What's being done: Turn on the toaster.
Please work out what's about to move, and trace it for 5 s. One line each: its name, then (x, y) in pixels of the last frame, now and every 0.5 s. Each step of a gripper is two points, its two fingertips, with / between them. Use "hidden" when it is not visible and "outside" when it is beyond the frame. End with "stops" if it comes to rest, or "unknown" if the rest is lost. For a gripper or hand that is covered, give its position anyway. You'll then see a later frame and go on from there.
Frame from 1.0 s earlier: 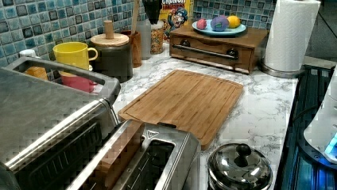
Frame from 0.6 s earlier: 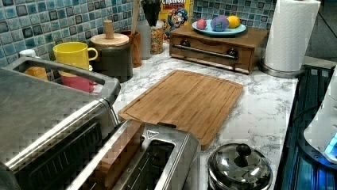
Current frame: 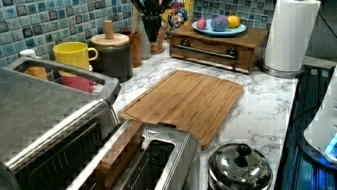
brown wooden toast slice: (120, 155) (120, 155) (120, 155) (120, 155) (120, 155) (120, 155) (120, 155) (119, 157) (119, 164) (116, 169) (116, 170)
black robot gripper: (153, 41)/(152, 40) (156, 61)/(155, 59) (157, 83)/(157, 81) (168, 92)/(168, 90) (174, 101)/(174, 99) (172, 111)/(172, 109) (174, 121)/(174, 119) (165, 130)/(165, 128) (167, 140)/(168, 138) (164, 150)/(165, 147) (163, 150)/(163, 147)

